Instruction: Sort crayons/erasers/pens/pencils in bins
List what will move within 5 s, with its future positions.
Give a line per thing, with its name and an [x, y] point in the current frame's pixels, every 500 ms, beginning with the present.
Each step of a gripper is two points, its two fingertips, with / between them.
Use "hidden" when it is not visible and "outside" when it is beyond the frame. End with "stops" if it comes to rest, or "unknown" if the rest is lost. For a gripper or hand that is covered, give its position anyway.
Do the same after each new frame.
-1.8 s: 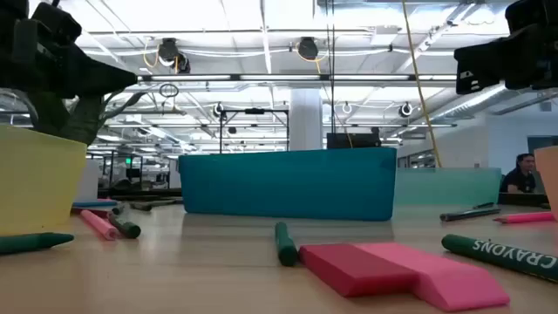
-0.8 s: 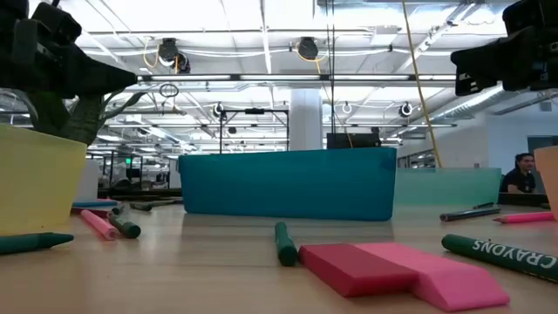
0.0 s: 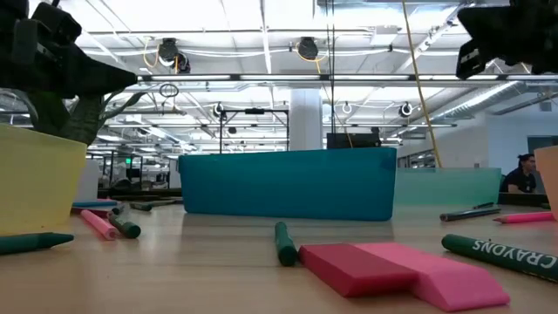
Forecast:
thin dark pencil: [484, 206] [484, 206] [484, 206] [484, 206] [484, 206] [485, 206] [486, 206] [472, 187] [428, 139] [393, 110] [385, 112]
robot's right gripper: [458, 29]/[458, 29] [419, 61]/[419, 61] [478, 104]/[478, 104] [482, 165]/[504, 163] [484, 191]/[503, 191] [489, 214]/[500, 214] [498, 212]/[501, 212] [480, 191]/[483, 191] [425, 132]/[427, 132] [391, 104]/[393, 105] [414, 132]/[414, 132]

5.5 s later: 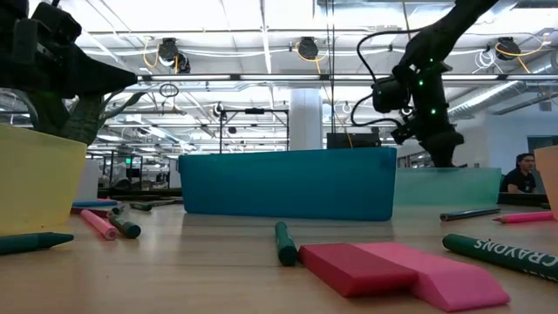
black pencil: [470, 214] [470, 214] [470, 214] [470, 214] [470, 214] [480, 211] [483, 199] [453, 160] [422, 162] hidden hidden
robot's left gripper: [138, 80]/[136, 79] [138, 80]/[136, 78] [138, 80]/[136, 78] [138, 80]/[135, 78] [138, 80]/[136, 78] [138, 80]/[136, 78] [138, 80]/[136, 78] [138, 81]/[136, 79] [138, 80]/[136, 79] [138, 68]/[136, 65] [140, 47]/[139, 42]
robot's right gripper: [443, 171]/[443, 171] [445, 157]/[437, 155] [479, 142]/[461, 146] [472, 187]/[453, 187] [490, 216]/[475, 214] [486, 217]/[483, 216] [507, 197]/[504, 197] [454, 136]/[453, 136] [427, 162]/[427, 162] [427, 183]/[426, 182] [410, 144]/[412, 141]

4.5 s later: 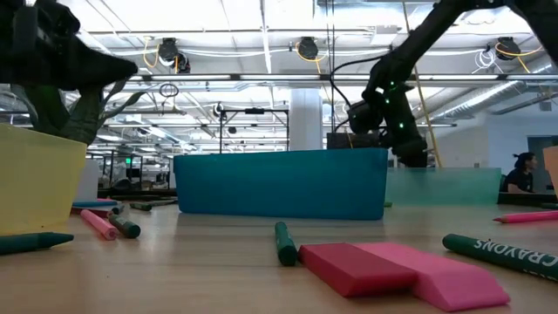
robot's left gripper: [138, 68]/[136, 65] [140, 47]/[139, 42] [175, 26]/[176, 21] [208, 70]/[212, 66] [190, 142]/[189, 141] [177, 176]/[175, 177] [173, 180]/[186, 181] [166, 179]/[182, 181] [161, 194]/[177, 194] [161, 197]/[170, 197] [162, 197]/[164, 197]
robot's right gripper: [427, 183]/[426, 182] [410, 144]/[412, 141] [396, 87]/[403, 88] [369, 64]/[373, 68] [358, 48]/[363, 54] [356, 50]/[362, 55] [353, 48]/[359, 52] [354, 41]/[357, 46] [355, 37]/[358, 43] [356, 35]/[359, 40] [368, 28]/[372, 31]

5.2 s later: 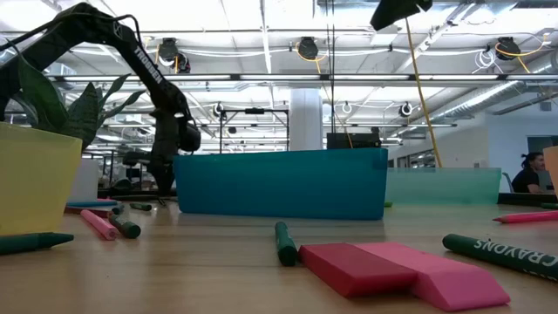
robot's left gripper: [164, 196]/[164, 196] [171, 160]/[171, 160] [177, 152]/[179, 152] [168, 187]/[178, 188] [168, 195]/[174, 195] [164, 200]/[170, 200] [165, 197]/[166, 197] [181, 141]/[181, 141] [218, 51]/[218, 51] [185, 78]/[194, 76] [164, 147]/[180, 148]
robot's right gripper: [370, 26]/[374, 29] [363, 22]/[366, 23] [367, 24]/[369, 26] [371, 26]/[374, 30] [372, 26]/[374, 30] [376, 30]/[377, 33] [378, 30]/[378, 32] [382, 34]/[381, 35] outside outside outside

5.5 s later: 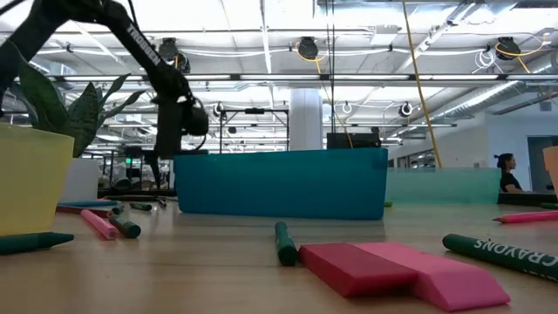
yellow plastic bin: [32, 178] [33, 177] [33, 177] [34, 176] [35, 176] [35, 176] [35, 176] [34, 176] [35, 174] [27, 149] [30, 146]
robot's left gripper: [160, 189]/[175, 189] [156, 195]/[169, 195] [156, 199]/[167, 198] [159, 201]/[161, 201] [162, 183]/[163, 183] [163, 166]/[164, 166] [167, 188]/[176, 188] [168, 195]/[177, 194] [163, 196]/[171, 195] [161, 197]/[169, 196] [163, 198]/[166, 198]
robot's right gripper: outside outside/[343, 9] [350, 13]/[354, 20] [367, 7]/[371, 14] [374, 4]/[377, 12] [381, 8]/[384, 18] [380, 6]/[384, 17] [378, 9]/[381, 20] [383, 11]/[386, 22] [381, 6]/[382, 17] [371, 2]/[373, 11]

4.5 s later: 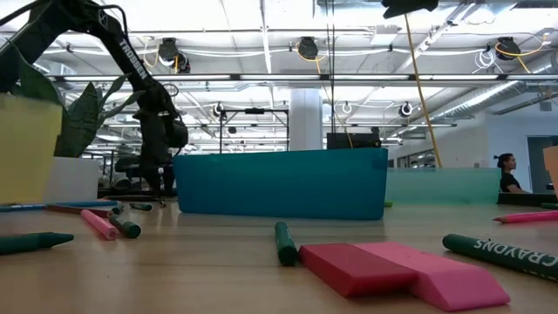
yellow plastic bin: [27, 149] [30, 146] [32, 177] stops
robot's left gripper: [161, 197]/[169, 196] [163, 198]/[166, 198] [167, 195]/[167, 195] [192, 188]/[193, 188] [208, 170]/[213, 169] [206, 179]/[219, 176] [197, 195]/[211, 193] [196, 198]/[210, 197] [188, 189]/[201, 187] [173, 201]/[186, 199] [163, 201]/[167, 201]
robot's right gripper: [381, 6]/[382, 17] [371, 2]/[373, 11] [374, 4]/[375, 12] [382, 5]/[381, 11] outside/[388, 5] [383, 3]/[382, 11] [380, 2]/[379, 12] stops

